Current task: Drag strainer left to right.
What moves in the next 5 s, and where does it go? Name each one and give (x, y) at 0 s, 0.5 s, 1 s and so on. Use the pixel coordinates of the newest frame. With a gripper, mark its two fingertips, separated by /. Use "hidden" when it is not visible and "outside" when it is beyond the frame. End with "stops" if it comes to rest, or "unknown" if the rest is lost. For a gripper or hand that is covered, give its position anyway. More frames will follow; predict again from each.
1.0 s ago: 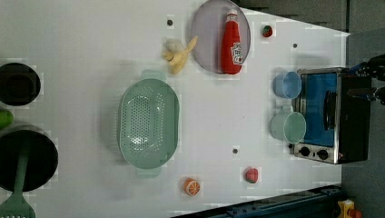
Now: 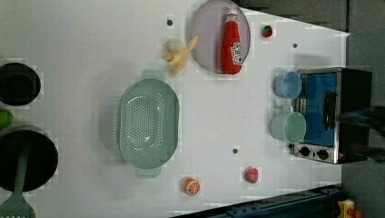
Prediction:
green oval strainer: (149, 123) (149, 123) (149, 123) (154, 124) (161, 124) (173, 115) (187, 110) (208, 112) (228, 116) (246, 115) (258, 116)
black two-finger gripper: (336, 118)/(350, 148) (196, 140)/(219, 167) (159, 124)/(172, 154) (159, 114)/(165, 142) (163, 109)/(166, 135) (175, 99)/(177, 126) (189, 95)/(189, 122) (208, 97)/(208, 123) (226, 102)/(227, 126) (243, 103)/(244, 126) (257, 105)/(258, 128)

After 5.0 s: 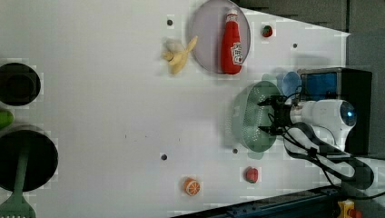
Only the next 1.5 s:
black two-finger gripper: (257, 105)/(257, 127) (261, 110)/(268, 133) outside outside

